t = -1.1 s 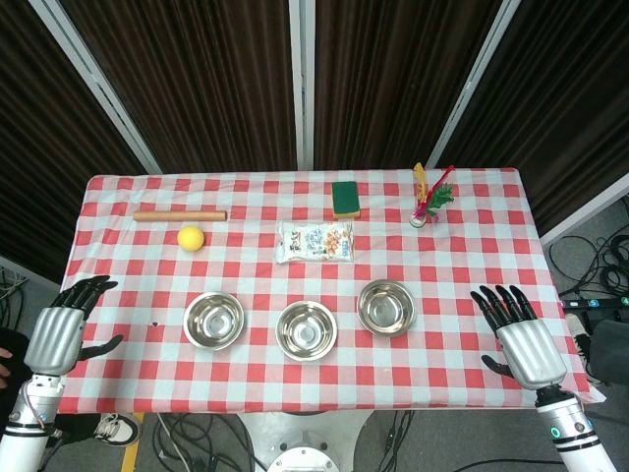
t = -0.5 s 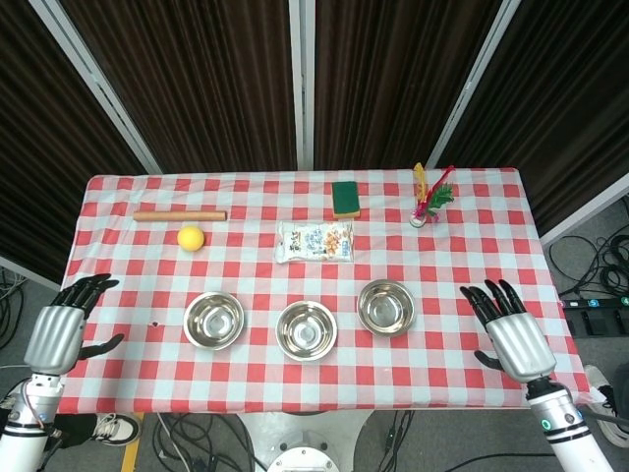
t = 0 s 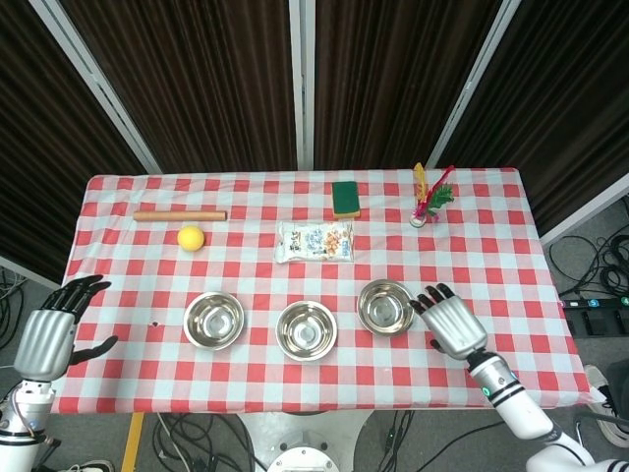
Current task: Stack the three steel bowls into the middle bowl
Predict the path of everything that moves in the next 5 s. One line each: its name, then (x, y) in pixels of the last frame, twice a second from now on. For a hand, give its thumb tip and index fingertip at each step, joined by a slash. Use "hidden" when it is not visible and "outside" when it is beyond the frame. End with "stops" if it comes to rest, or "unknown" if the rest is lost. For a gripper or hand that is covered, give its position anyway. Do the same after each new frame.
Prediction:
steel bowl: (385, 307) (385, 307) (385, 307) (389, 304) (386, 297) (357, 302) (316, 319) (301, 337) (301, 330) stops
left robot hand: (117, 338)/(110, 284) (115, 340)/(109, 285) (112, 340)/(106, 286) (112, 340)/(105, 285) (111, 339)/(104, 284) (105, 336)/(95, 281) (95, 333)/(82, 278) (94, 333)/(81, 278) (117, 343)/(114, 291) (178, 370)/(200, 327) (208, 359)/(231, 328)
right robot hand: (431, 342)/(411, 302) (404, 341)/(382, 309) (395, 335)/(376, 311) (394, 332)/(378, 310) (391, 326)/(375, 304) (361, 332)/(346, 313) (322, 345)/(306, 326) (323, 343)/(298, 312) (365, 311)/(333, 269) (417, 300)/(388, 236) (430, 295)/(407, 229)

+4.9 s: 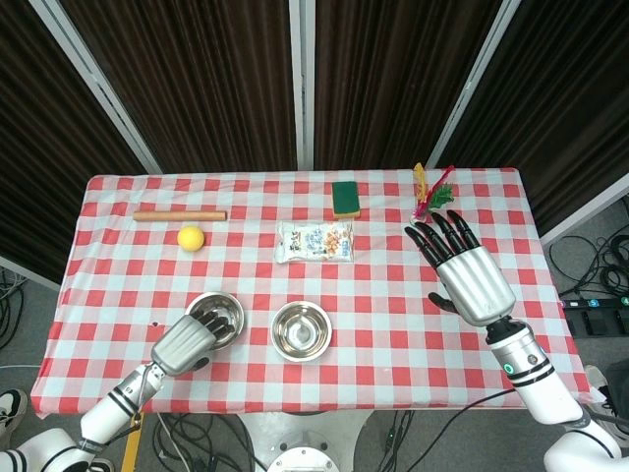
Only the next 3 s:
steel bowl: (213, 321) (213, 321) (211, 321) (226, 321) (234, 317) (271, 322) (302, 330)
left robot hand: (208, 360)/(233, 328) (204, 356)/(225, 327) (203, 351)/(219, 327) (212, 351)/(231, 328) (220, 346)/(238, 324) (259, 349)/(278, 328) (280, 352)/(300, 335)
right robot hand: (429, 295)/(406, 229) (434, 295)/(412, 228) (433, 294)/(410, 227) (438, 291)/(416, 224) (444, 288)/(425, 220) (461, 269)/(454, 196) (480, 263)/(481, 185)

